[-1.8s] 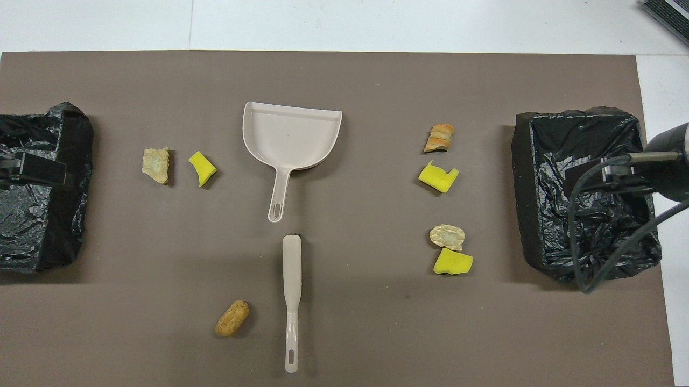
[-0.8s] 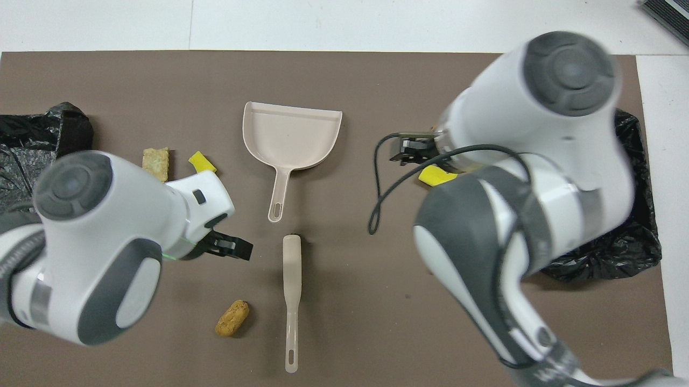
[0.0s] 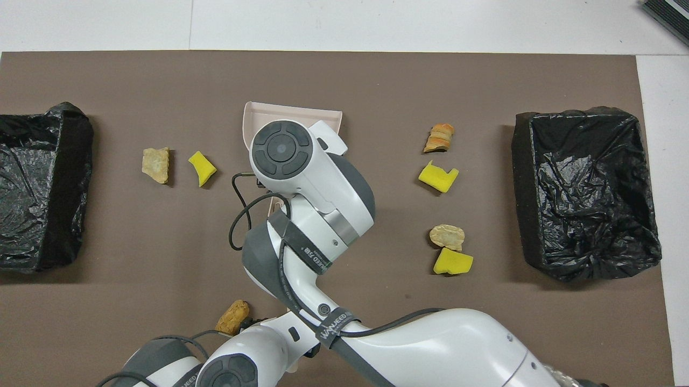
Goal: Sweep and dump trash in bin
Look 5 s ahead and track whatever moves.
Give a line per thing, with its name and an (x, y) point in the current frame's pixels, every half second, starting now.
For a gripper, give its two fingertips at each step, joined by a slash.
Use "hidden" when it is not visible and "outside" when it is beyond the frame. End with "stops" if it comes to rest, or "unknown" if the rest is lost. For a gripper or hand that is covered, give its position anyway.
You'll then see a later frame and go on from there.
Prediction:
beige dustpan: (291, 146) (285, 145) (280, 143) (277, 128) (294, 119) (315, 140) (319, 174) (303, 170) (270, 161) (276, 162) (297, 186)
beige hand brush: hidden hidden (292, 309) (285, 309) (243, 308) (170, 272) (118, 219) (146, 199) (212, 193) (232, 209) (215, 238)
pale bread chunk: (156, 164) (156, 164) (156, 164) (156, 164) (156, 164) (156, 164) (156, 164) (179, 160) (237, 150) (272, 161) (292, 189)
small yellow sponge piece: (202, 168) (202, 168) (202, 168) (202, 168) (202, 168) (202, 168) (202, 168) (213, 170) (241, 176) (276, 189) (297, 217)
robot's left gripper: (306, 332)/(266, 322) (305, 330)/(274, 321) (296, 328)/(285, 325) (286, 340)/(275, 337) (231, 350)/(217, 348) (156, 294)/(143, 294) (114, 238)/(102, 237) (137, 211)/(125, 209) (209, 221)/(198, 219) (244, 233)/(233, 233) (226, 245)/(214, 251)
robot's right gripper: (322, 186)/(280, 184) (300, 199)/(264, 202) (288, 199)/(274, 200) (288, 188)/(273, 190) (340, 164)/(328, 173) (380, 173)/(375, 187) (385, 178)/(382, 193) (340, 162)/(337, 175) (330, 161)/(328, 175) (333, 156)/(332, 170) (368, 162)/(369, 177)

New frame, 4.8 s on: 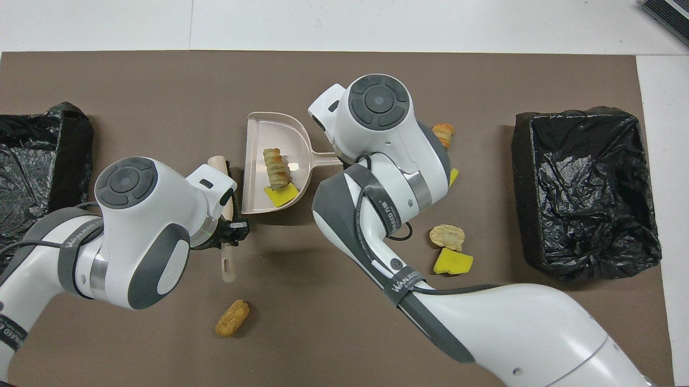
beige dustpan: (283, 162) (313, 214) (313, 244) (302, 281) (297, 296) (298, 293) (312, 265) (324, 223) (400, 183) (556, 175) (626, 197)
beige hand brush: (224, 216) (205, 263) (205, 292) (224, 331) (231, 342) (243, 327) (216, 278) (203, 256) (244, 284) (280, 315) (281, 318)
pale bread chunk: (277, 168) (310, 215) (313, 245) (301, 284) (295, 299) (297, 297) (310, 268) (322, 228) (407, 188) (558, 181) (630, 202)
small yellow sponge piece: (282, 195) (315, 243) (318, 272) (306, 309) (299, 324) (301, 322) (313, 293) (322, 253) (399, 210) (545, 204) (618, 225)
golden brown nugget: (231, 318) (231, 318) (231, 318) (231, 318) (237, 319) (253, 307) (278, 259) (288, 214) (361, 175) (519, 177) (588, 204)
robot's left gripper: (235, 239)/(223, 241) (219, 269)/(208, 277) (231, 339)/(220, 349) (248, 373)/(236, 382) (266, 346)/(255, 353) (279, 316)/(268, 322) (232, 297)/(219, 303) (210, 281)/(198, 285) (253, 315)/(241, 316) (289, 341)/(277, 343) (290, 339)/(270, 342)
robot's right gripper: (346, 153)/(345, 168) (382, 194)/(384, 210) (366, 267)/(369, 283) (361, 276)/(364, 291) (362, 272)/(365, 287) (367, 263)/(369, 278) (378, 248)/(380, 263) (390, 214)/(391, 229) (483, 172)/(484, 188) (641, 168)/(641, 186) outside

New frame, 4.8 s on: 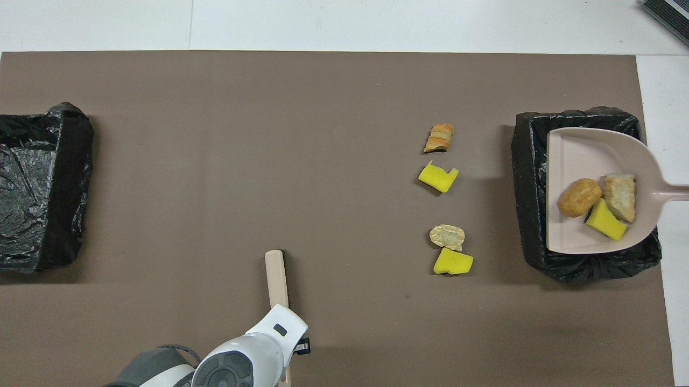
beige dustpan: (616, 191) (639, 203) (645, 194) (651, 185) (552, 138) (443, 88) (331, 100) (299, 127) (285, 141) stops
pale bread chunk: (619, 197) (643, 208) (607, 201) (568, 193) hidden hidden (565, 192) stops
small yellow sponge piece: (606, 220) (631, 230) (604, 225) (576, 220) hidden hidden (574, 219) stops
golden brown nugget: (579, 197) (599, 212) (575, 205) (549, 196) stops
robot's left gripper: (289, 341)/(277, 343) (282, 315)/(245, 324) (233, 253)/(190, 261) (177, 196)/(129, 202) (117, 198)/(61, 201) (108, 197)/(50, 200) (108, 197)/(50, 200) (112, 197)/(54, 198) (115, 192)/(57, 191) (106, 193)/(51, 180) (132, 172)/(81, 160)
robot's right gripper: outside outside outside outside (661, 159)/(650, 177) (495, 148)/(478, 159) (346, 165)/(330, 169) (299, 194)/(284, 197) (287, 198)/(273, 198) (293, 195)/(267, 192) (361, 152)/(316, 137)

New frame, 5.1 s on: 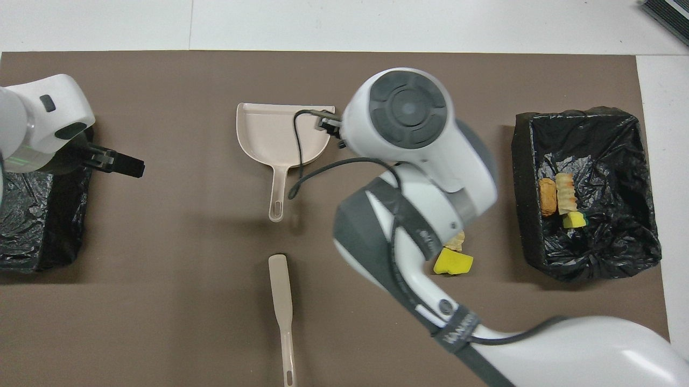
beige dustpan: (284, 144) (284, 144) (284, 144) (284, 144) (291, 141) (274, 122) (233, 114) (203, 126) (195, 145) (200, 159) (218, 168)
beige hand brush: (283, 318) (283, 318) (283, 318) (283, 318) (283, 318) (283, 318) (283, 318) (283, 318) (285, 314) (291, 303) (396, 274)
robot's left gripper: (139, 168)/(90, 156) (228, 162)/(185, 153) (290, 184)/(250, 178) (299, 195)/(263, 190) (289, 192)/(275, 190) (255, 168)/(242, 163) (185, 155)/(174, 147) (132, 161)/(127, 149) (132, 178)/(128, 165) (131, 177)/(129, 164) (150, 179)/(150, 166)
robot's right gripper: (383, 145)/(337, 129) (541, 144)/(486, 127) (598, 175)/(535, 161) (568, 185)/(505, 177) (440, 241)/(386, 241) (332, 316)/(285, 319) (304, 336)/(264, 340) (300, 348)/(265, 352) (288, 345)/(276, 346) (324, 314)/(312, 313) (424, 293)/(412, 291)

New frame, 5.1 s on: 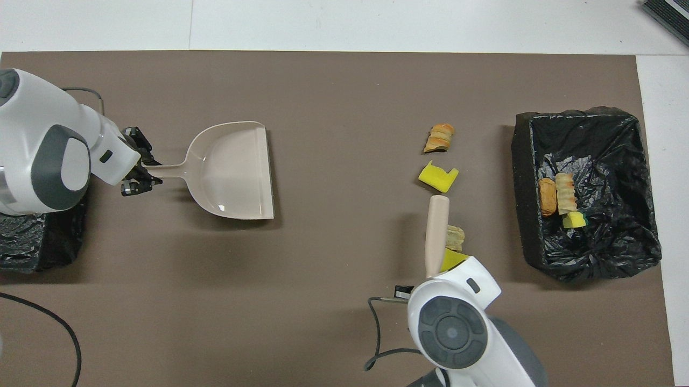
beige dustpan: (224, 171) (232, 173) (265, 202) (272, 202) (284, 200) (283, 197) (283, 191) (274, 177) (272, 164) (278, 171) (282, 174)
beige hand brush: (434, 263) (443, 265) (498, 283) (443, 276) (365, 250) (320, 245) (324, 230) (430, 171) (473, 160) (418, 178) (341, 208)
striped croissant piece: (439, 138) (439, 138) (439, 138) (439, 138) (439, 138) (439, 138) (439, 138) (439, 138) (437, 139) (393, 156) (320, 186)
notched yellow sponge piece: (438, 177) (438, 177) (438, 177) (438, 177) (438, 177) (438, 177) (438, 177) hidden (436, 178) (417, 191) hidden
pale oval pastry piece: (447, 236) (447, 236) (446, 236) (414, 229) (332, 213) (278, 207) (280, 201) (270, 190) (267, 178) (274, 184) (278, 184)
yellow sponge piece: (453, 262) (453, 262) (451, 262) (417, 254) (343, 238) (300, 232) (286, 221) (299, 205) (299, 190) (303, 194) (299, 197)
robot's left gripper: (167, 183)/(167, 169) (197, 203)/(197, 190) (199, 210)/(199, 197) (215, 217)/(213, 203) (221, 217)/(219, 203) (224, 212)/(222, 199) (217, 204)/(216, 190) (210, 195)/(208, 182) (210, 190)/(206, 177) (219, 198)/(215, 186) (225, 203)/(220, 190)
robot's right gripper: (448, 295)/(435, 293) (512, 307)/(499, 306) (485, 316)/(473, 316) (432, 292)/(421, 293) (360, 274)/(349, 274) (309, 275)/(297, 276) (345, 242)/(333, 242) (441, 193)/(430, 193) (483, 185)/(473, 186) (413, 205)/(403, 208) (349, 238)/(338, 241)

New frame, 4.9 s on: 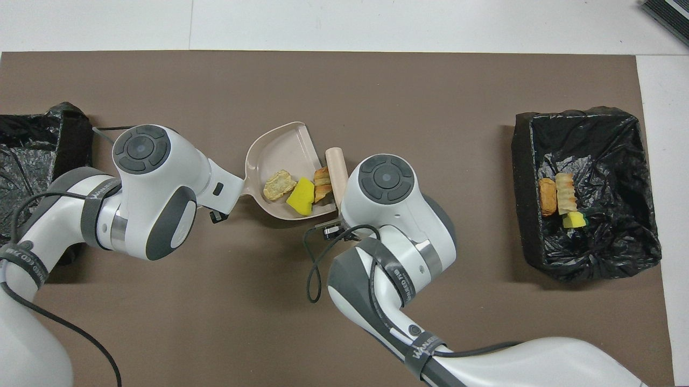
beige dustpan: (282, 174) (282, 174) (287, 182) (304, 197) (311, 205) (297, 193) (286, 184) (276, 177) (235, 163) (177, 154) (88, 166)
beige hand brush: (344, 205) (326, 219) (397, 222) (421, 228) (360, 233) (338, 226) (338, 224) (343, 229) (342, 265) (323, 304) (304, 326)
striped croissant piece: (322, 184) (307, 195) (313, 202) (330, 216) (323, 218) (305, 208) (296, 199) (286, 192) (245, 179) (188, 172) (100, 183)
notched yellow sponge piece: hidden (388, 210) (388, 210) (386, 210) (339, 209) (317, 200) (314, 193) (310, 188) (269, 176) (213, 170) (127, 182)
pale oval pastry piece: (279, 185) (275, 181) (278, 187) (292, 201) (297, 203) (282, 186) (271, 175) (259, 167) (218, 151) (161, 143) (71, 154)
yellow sponge piece: (301, 197) (287, 198) (289, 205) (303, 219) (302, 224) (286, 208) (276, 198) (263, 191) (222, 177) (164, 171) (73, 182)
robot's left gripper: (224, 202)/(220, 190) (225, 201)/(221, 188) (216, 197)/(213, 184) (243, 219)/(240, 206) (253, 231)/(249, 217) (237, 217)/(234, 203) (221, 201)/(218, 188) (204, 196)/(202, 182) (119, 176)/(118, 161) (13, 190)/(12, 175) outside
robot's right gripper: (356, 234)/(345, 236) (339, 248)/(328, 250) (417, 255)/(405, 256) (434, 262)/(423, 263) (361, 262)/(350, 263) (343, 258)/(332, 260) (346, 251)/(334, 252) (351, 272)/(338, 272) (334, 331)/(322, 332) (310, 358)/(299, 359) (306, 355)/(294, 356)

